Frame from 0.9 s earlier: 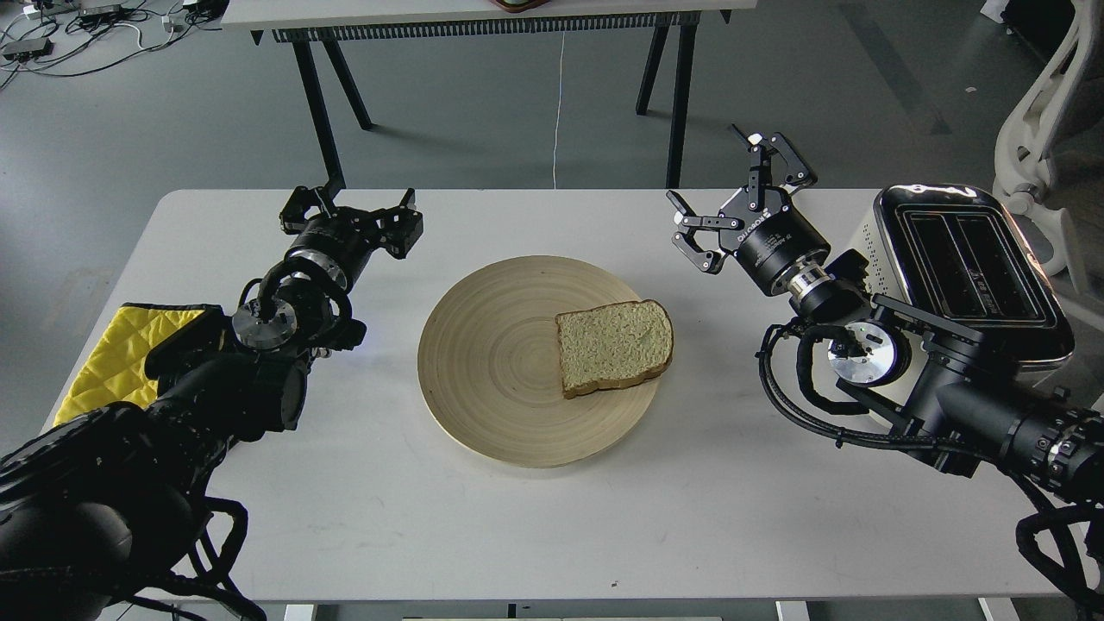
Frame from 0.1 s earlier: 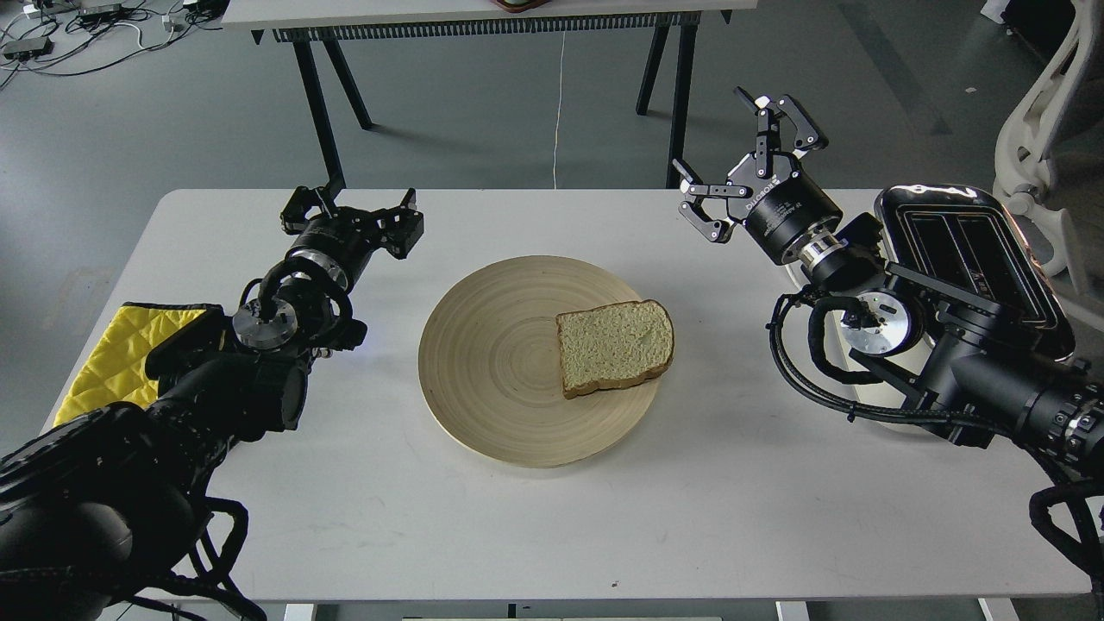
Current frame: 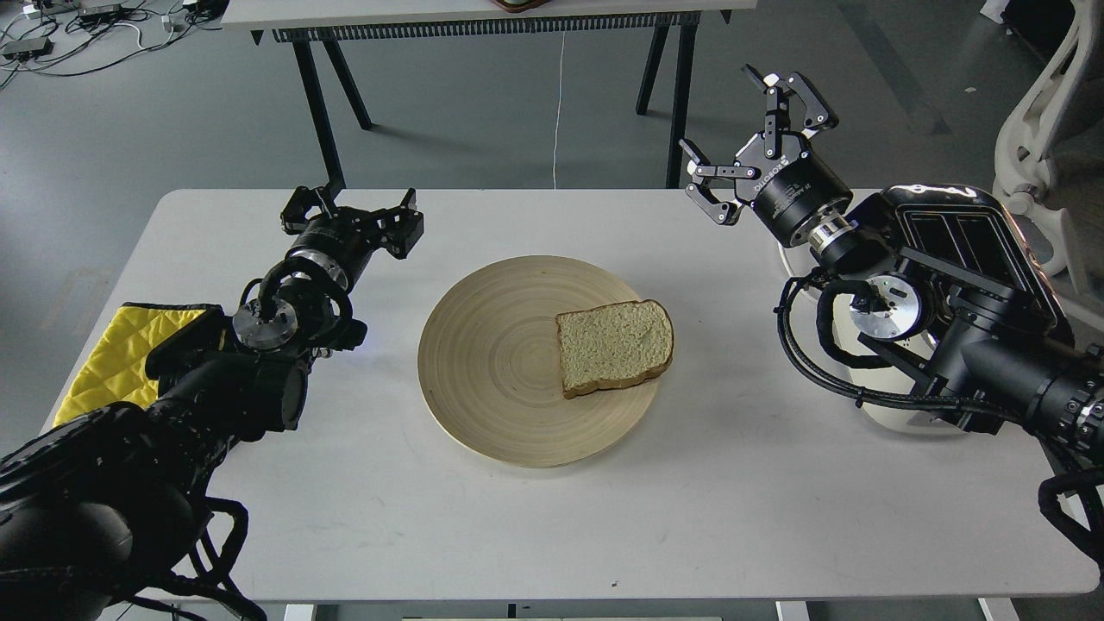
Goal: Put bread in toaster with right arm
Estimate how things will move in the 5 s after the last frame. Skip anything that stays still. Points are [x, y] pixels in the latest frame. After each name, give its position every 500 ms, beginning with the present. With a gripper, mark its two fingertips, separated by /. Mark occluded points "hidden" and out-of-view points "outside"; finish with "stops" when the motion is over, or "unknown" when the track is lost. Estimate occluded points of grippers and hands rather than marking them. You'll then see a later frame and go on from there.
slice of bread: [614, 347] [614, 347] [614, 347] [614, 347] [614, 347] [614, 347] [614, 347] [614, 347] [614, 347] [610, 342] [599, 328]
robot's right gripper: [745, 74]/[687, 140] [723, 24]/[683, 107] [662, 171]/[701, 220] [676, 295]/[733, 314] [666, 315]/[720, 339] [655, 321]/[696, 342] [653, 332]/[688, 350] [656, 339]/[680, 351] [658, 340]/[677, 350] [654, 336]/[668, 343] [638, 315]/[647, 322]

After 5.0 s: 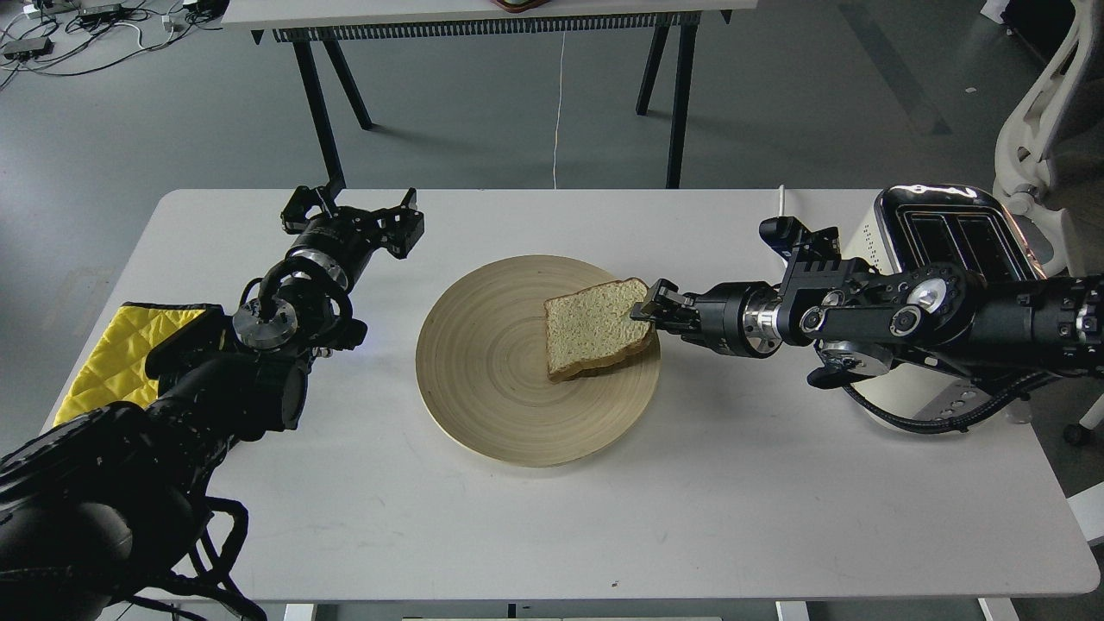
slice of bread: [599, 328] [631, 216] [767, 126] [942, 158] [968, 175] [995, 191] [1004, 212] [985, 230] [966, 249] [960, 258] [961, 259]
robot's right gripper: [638, 314]/[646, 320] [657, 197]/[663, 203] [838, 78]/[845, 82] [987, 146]/[996, 148] [1041, 128]/[1050, 130] [1074, 157]/[1084, 158] [1061, 186]/[1072, 187] [1051, 226]/[1063, 227] [1013, 222]/[1092, 231] [873, 86]/[914, 139] [709, 65]/[694, 148]

